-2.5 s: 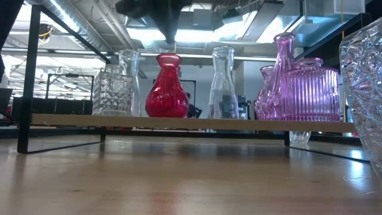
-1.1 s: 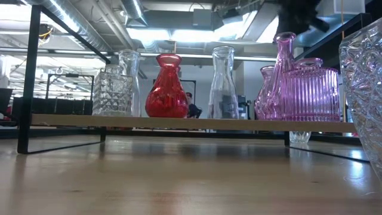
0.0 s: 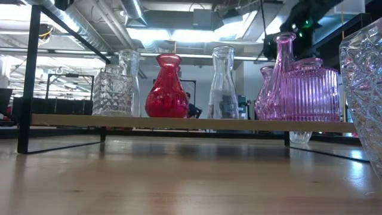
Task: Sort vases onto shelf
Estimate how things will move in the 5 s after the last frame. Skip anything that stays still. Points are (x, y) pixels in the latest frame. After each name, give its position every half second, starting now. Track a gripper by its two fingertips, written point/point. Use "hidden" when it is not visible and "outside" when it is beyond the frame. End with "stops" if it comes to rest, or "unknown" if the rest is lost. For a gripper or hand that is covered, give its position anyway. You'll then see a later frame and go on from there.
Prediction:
clear ribbed bulb vase: (300, 119) (299, 112) (289, 84) (263, 50) (247, 47) (230, 43) (226, 54) (233, 79) (231, 82) (228, 82) (227, 83)
robot's right gripper: (303, 99)/(311, 99) (300, 109)/(304, 110) (296, 90)/(296, 90) (267, 24)/(267, 24) outside outside (224, 22)/(224, 22) (237, 56)/(237, 57) (233, 56)/(233, 57) (229, 57)/(230, 59) (226, 48)/(228, 53)

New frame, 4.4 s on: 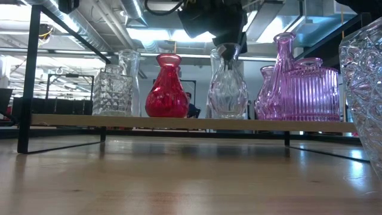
robot's right gripper: (229, 57)/(230, 59) (227, 51)/(229, 56) (224, 40)/(227, 46) (229, 33)/(232, 38) outside (224, 3)/(228, 10) (228, 33)/(232, 37) (225, 46)/(229, 50) (232, 42)/(236, 46) (275, 1)/(278, 3) (356, 46)/(362, 47)

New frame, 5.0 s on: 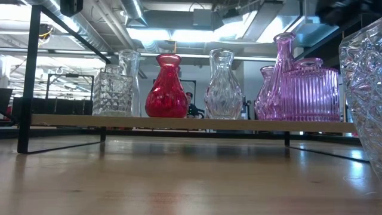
ornate embossed clear vase: hidden hidden hidden hidden hidden (360, 51) hidden hidden hidden (238, 42) (236, 49)
robot's right gripper: (356, 46)/(362, 47) outside outside outside outside outside outside outside outside outside (245, 20)/(245, 22)

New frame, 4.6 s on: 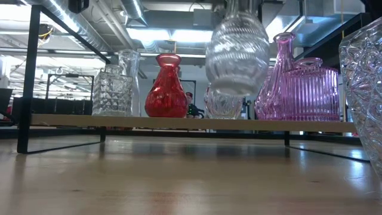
ornate embossed clear vase: (238, 42) (236, 51) (234, 61) (234, 65) (232, 65) (231, 67) (230, 67) (232, 67) (230, 68) stops
robot's right gripper: (245, 0)/(245, 3) (246, 23)/(247, 26) (238, 28)/(238, 30) (236, 33)/(237, 35) (235, 36)/(236, 38) (233, 39)/(234, 41) (231, 40)/(234, 47) (233, 37)/(236, 45) (232, 36)/(236, 44) (224, 22)/(228, 31) (235, 5)/(238, 14)

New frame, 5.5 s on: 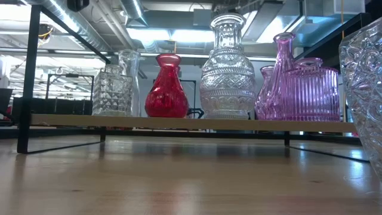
red ribbed bottle vase: hidden hidden hidden hidden hidden hidden hidden (375, 12) (260, 2) (180, 7) (162, 40)

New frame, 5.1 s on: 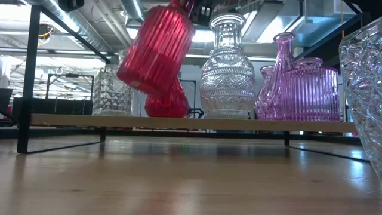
ornate embossed clear vase: (227, 68) (227, 68) (227, 68) (239, 69) stops
red ribbed bottle vase: (160, 44) (173, 60) (173, 62) (183, 70) (179, 71) (172, 72) (165, 72) stops
robot's right gripper: outside (190, 20)/(190, 20) (189, 20)/(189, 22) (183, 17)/(184, 23) (181, 14)/(181, 20) (171, 19)/(172, 25) (166, 18)/(167, 24) (166, 22)/(168, 28) (166, 21)/(167, 26) (166, 3)/(168, 8) outside

